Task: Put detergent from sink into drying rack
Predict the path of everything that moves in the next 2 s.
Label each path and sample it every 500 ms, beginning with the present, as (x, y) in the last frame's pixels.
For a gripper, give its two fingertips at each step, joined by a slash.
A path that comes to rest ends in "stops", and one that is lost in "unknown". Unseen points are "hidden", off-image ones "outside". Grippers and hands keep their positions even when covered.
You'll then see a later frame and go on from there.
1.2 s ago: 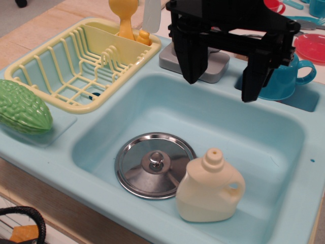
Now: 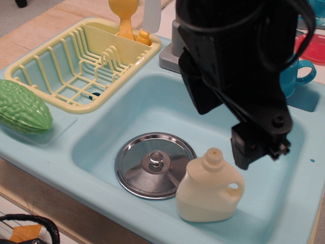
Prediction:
cream detergent bottle: (209, 189) (209, 189) (209, 189) (204, 189) (193, 146)
black robot gripper: (203, 113)/(243, 169) (201, 128)/(236, 177) (195, 149)/(226, 190) (189, 162)/(216, 195) (180, 122)/(206, 151)

